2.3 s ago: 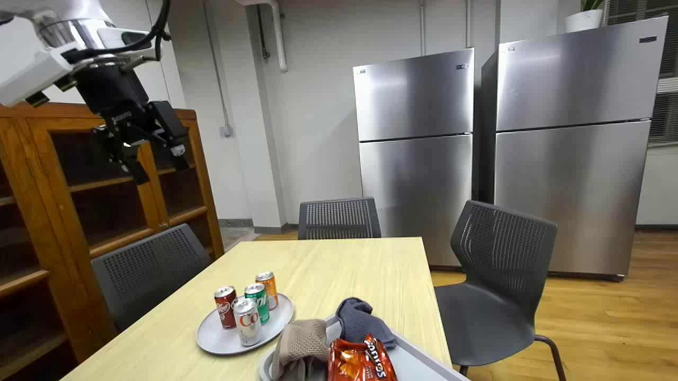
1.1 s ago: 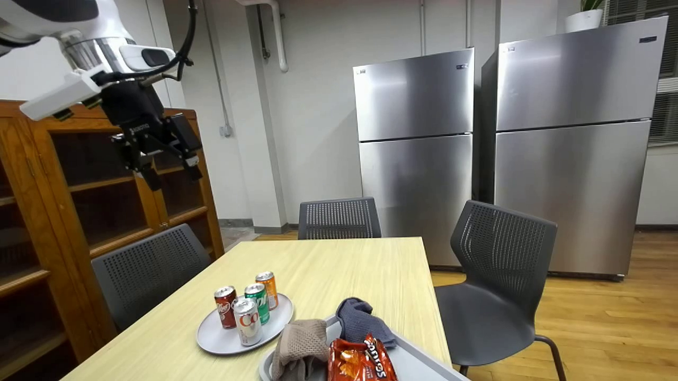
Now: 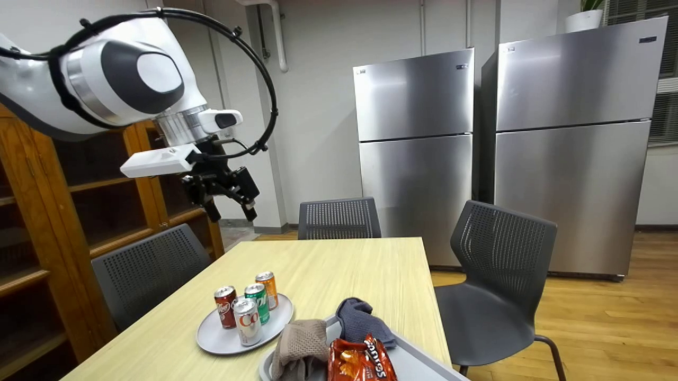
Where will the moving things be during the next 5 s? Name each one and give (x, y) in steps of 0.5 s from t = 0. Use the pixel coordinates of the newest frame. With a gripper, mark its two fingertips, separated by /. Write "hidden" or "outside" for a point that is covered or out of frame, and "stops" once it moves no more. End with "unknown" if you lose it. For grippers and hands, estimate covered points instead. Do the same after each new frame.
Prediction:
gripper: (253, 217)/(218, 220) (277, 237)/(244, 239) (308, 257)/(273, 260) (331, 275)/(296, 278) (333, 276)/(297, 279) (333, 277)/(298, 280) (342, 287)/(308, 288) (355, 295)/(323, 297) (362, 300)/(331, 304) (363, 312)/(333, 317) (370, 316)/(340, 322)

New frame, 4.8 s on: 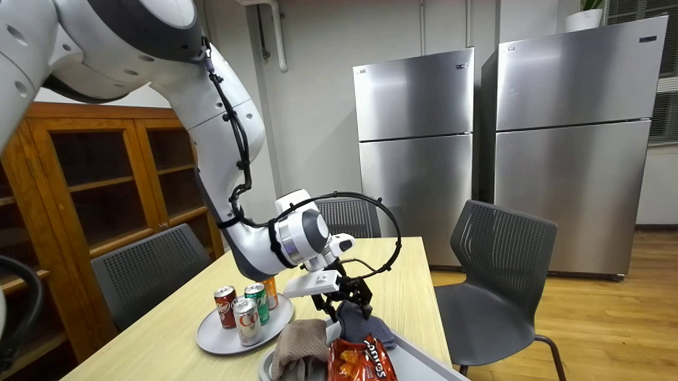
blue-grey cloth: (363, 325) (365, 327) (367, 328) (368, 325) (373, 312) (380, 295) (389, 292) (398, 296) (403, 301) stops
gripper: (367, 316)/(337, 321) (373, 318)/(346, 324) (367, 324)/(358, 326) (366, 319)/(363, 320) (372, 292)/(369, 293) (380, 274)/(376, 275) (392, 275)/(389, 275) (401, 280)/(398, 281) (405, 285)/(400, 285) (413, 279)/(392, 280) (411, 273)/(383, 275)

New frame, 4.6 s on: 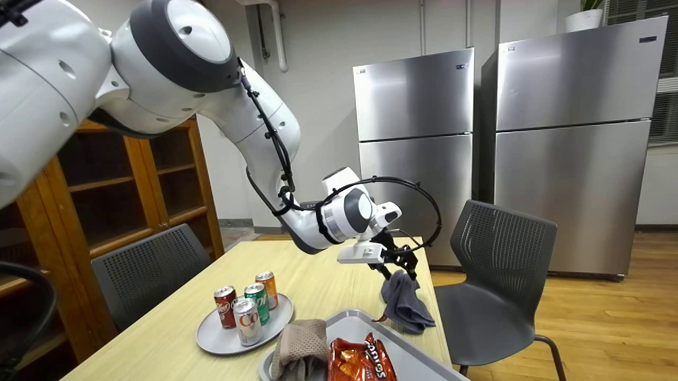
gripper: (414, 278)/(390, 279) (408, 273)/(380, 275) (393, 282)/(362, 282) (384, 294)/(351, 294) (376, 322)/(343, 315) (373, 322)/(340, 315) (374, 330)/(344, 319) (368, 348)/(345, 329) (368, 354)/(349, 332) (372, 355)/(354, 333) (369, 354)/(361, 343)

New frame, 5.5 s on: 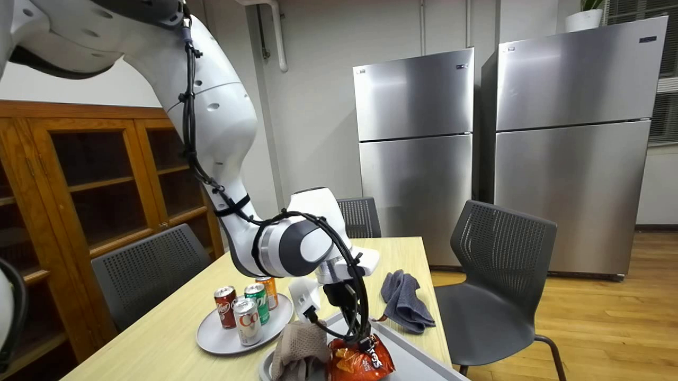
red Doritos bag: (359, 361) (360, 350) (361, 340) (356, 327) (339, 320) (320, 313) (297, 315) (270, 324) (238, 334) (215, 340) (194, 348)
gripper: (365, 349)/(365, 349) (368, 344)/(368, 343) (370, 324)/(370, 324) (365, 310)/(364, 310) (347, 298)/(347, 298) (329, 291)/(329, 291) (306, 294)/(305, 294) (279, 302)/(279, 302) (248, 311)/(247, 311) (224, 318)/(224, 318) (206, 324)/(206, 324)

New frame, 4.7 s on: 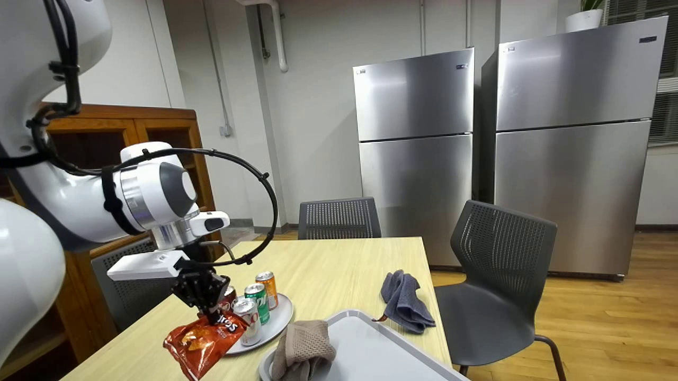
red Doritos bag: (203, 343) (186, 352) (185, 355) (193, 358) (196, 362) (196, 369) (198, 371) (203, 369) (207, 366) stops
gripper: (216, 320)/(216, 320) (196, 331)/(196, 331) (196, 334)/(196, 334) (208, 336)/(208, 336) (208, 343)/(208, 343) (205, 354)/(205, 354) (207, 358)/(207, 358) (216, 356)/(213, 356) (227, 352)/(208, 349) (233, 337)/(208, 333) (243, 317)/(217, 312)

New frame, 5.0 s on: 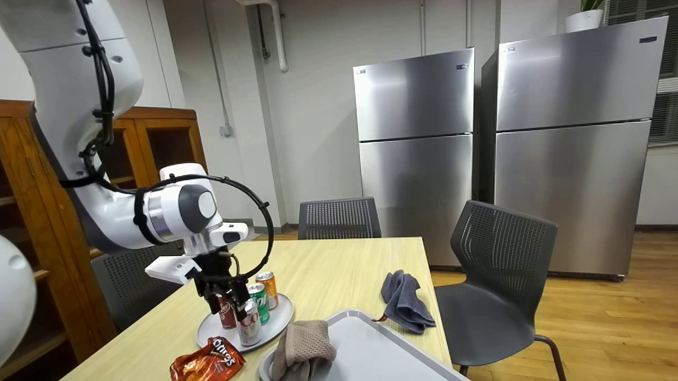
gripper: (243, 317)/(217, 312) (265, 308)/(242, 301) (289, 317)/(271, 303) (304, 333)/(293, 313) (305, 335)/(294, 315) (300, 333)/(288, 313) (303, 343)/(294, 320) (308, 355)/(304, 328) (312, 365)/(309, 337) (313, 368)/(311, 339) (315, 372)/(312, 343)

